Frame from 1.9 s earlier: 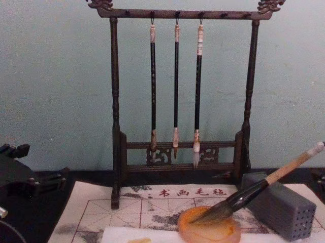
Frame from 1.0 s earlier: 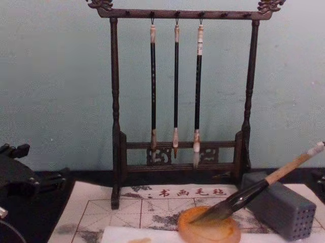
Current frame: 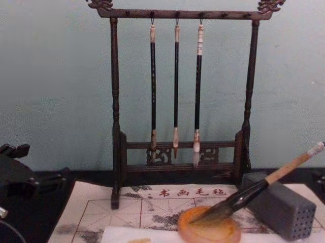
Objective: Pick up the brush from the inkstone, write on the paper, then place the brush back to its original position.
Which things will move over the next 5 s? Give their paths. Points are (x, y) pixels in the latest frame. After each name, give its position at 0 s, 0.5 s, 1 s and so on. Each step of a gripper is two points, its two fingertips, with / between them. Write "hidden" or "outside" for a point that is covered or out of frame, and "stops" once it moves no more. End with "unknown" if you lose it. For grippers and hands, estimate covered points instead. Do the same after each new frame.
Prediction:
right gripper: (315, 177)/(324, 180) (315, 177)/(324, 180) (315, 176)/(324, 179) (312, 169)/(324, 173) (302, 160)/(324, 165) (288, 154)/(320, 160) (277, 148)/(308, 157) (272, 146)/(303, 155) (272, 147)/(303, 156) (273, 147)/(304, 156) (275, 150)/(301, 157)

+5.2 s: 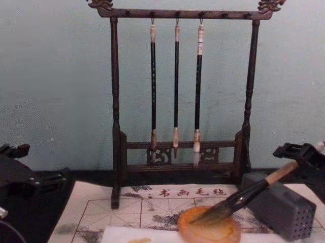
large calligraphy brush with wooden handle: (255, 186) (255, 185) (256, 184) (257, 179) (262, 167) (270, 161) (277, 154) (281, 144) (283, 148) (270, 163) (260, 178)
right gripper: (277, 153)/(300, 158) (282, 158)/(291, 157) (282, 157)/(291, 157) (282, 149)/(291, 150) (284, 134)/(293, 135) (290, 128)/(299, 129) (297, 119)/(306, 120) (303, 106)/(312, 108) (306, 104)/(314, 106) (292, 116)/(300, 116) (279, 132)/(287, 130)

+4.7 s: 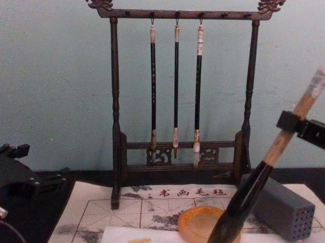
large calligraphy brush with wooden handle: (264, 170) (258, 184) (252, 196) (248, 203) (247, 207) (249, 209) (259, 211) (267, 213) (272, 218) (278, 222) (283, 226)
right gripper: (284, 121)/(293, 121) (275, 139)/(283, 136) (266, 154)/(275, 150) (263, 160)/(271, 155) (262, 164)/(270, 158) (265, 167)/(273, 161) (275, 168)/(282, 162) (284, 170)/(291, 164) (289, 173)/(297, 166) (295, 177)/(302, 169) (302, 180)/(309, 171)

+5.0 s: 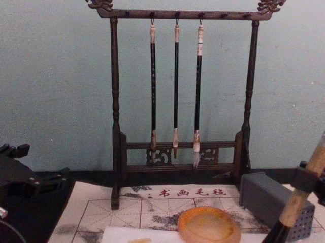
large calligraphy brush with wooden handle: (283, 226) (289, 231) (294, 214) (293, 166) (283, 152) (271, 160) (263, 165) (259, 172) (255, 178) (254, 179) (255, 180)
right gripper: (302, 180)/(309, 171) (308, 183)/(314, 173) (313, 165)/(319, 158) (314, 119)/(322, 118) (306, 110)/(314, 113) (293, 124)/(302, 126) (287, 132)/(296, 134) (283, 140)/(292, 142) (279, 145)/(289, 148) (279, 147)/(288, 150) (275, 145)/(292, 151)

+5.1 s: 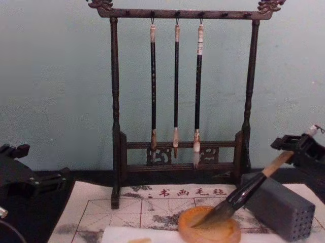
large calligraphy brush with wooden handle: (255, 181) (256, 185) (257, 188) stops
right gripper: (274, 144)/(294, 151) (270, 137)/(301, 148) (274, 138)/(305, 149) (288, 140)/(315, 150) (302, 151)/(324, 158) (294, 178)/(324, 178) (283, 206)/(324, 198) (279, 212)/(324, 202) stops

